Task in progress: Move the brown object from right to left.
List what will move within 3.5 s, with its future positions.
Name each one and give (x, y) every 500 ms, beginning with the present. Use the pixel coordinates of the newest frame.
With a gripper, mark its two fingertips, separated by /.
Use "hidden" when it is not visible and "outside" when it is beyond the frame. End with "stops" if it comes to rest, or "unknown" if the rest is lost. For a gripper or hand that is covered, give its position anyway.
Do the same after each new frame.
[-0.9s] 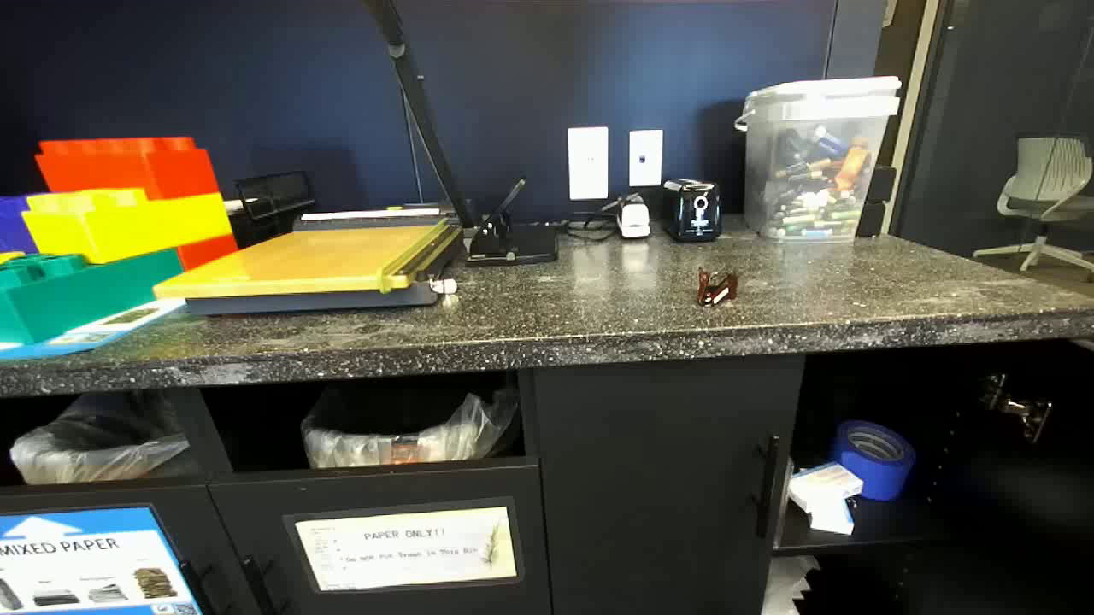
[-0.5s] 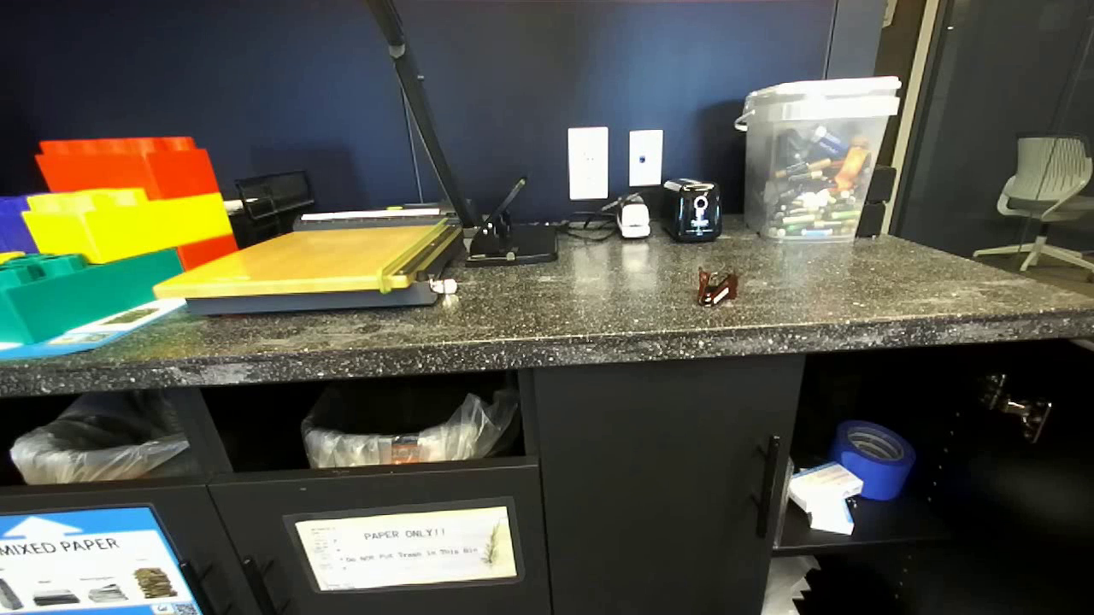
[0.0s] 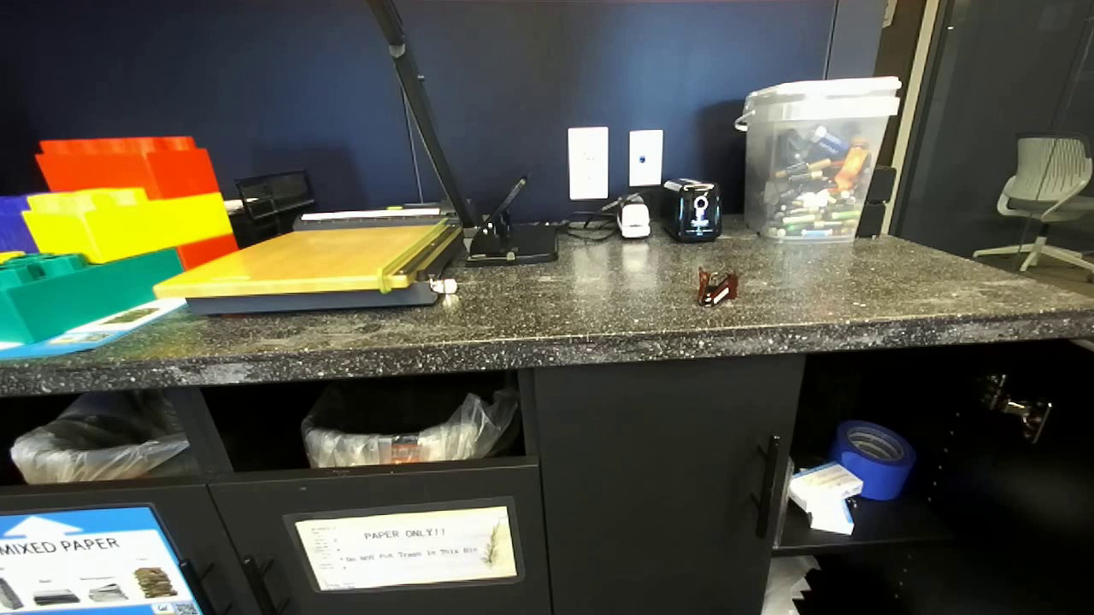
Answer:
brown staple remover: (716, 289) (716, 289) (716, 289) (716, 289) (715, 289) (701, 277) (602, 285) (540, 289)
gripper: outside (943, 119)/(804, 122) (793, 232)/(707, 222) (747, 272)/(678, 257) (739, 294)/(684, 283) (725, 280)/(703, 276) (627, 283)/(607, 278) (540, 282)/(523, 276)

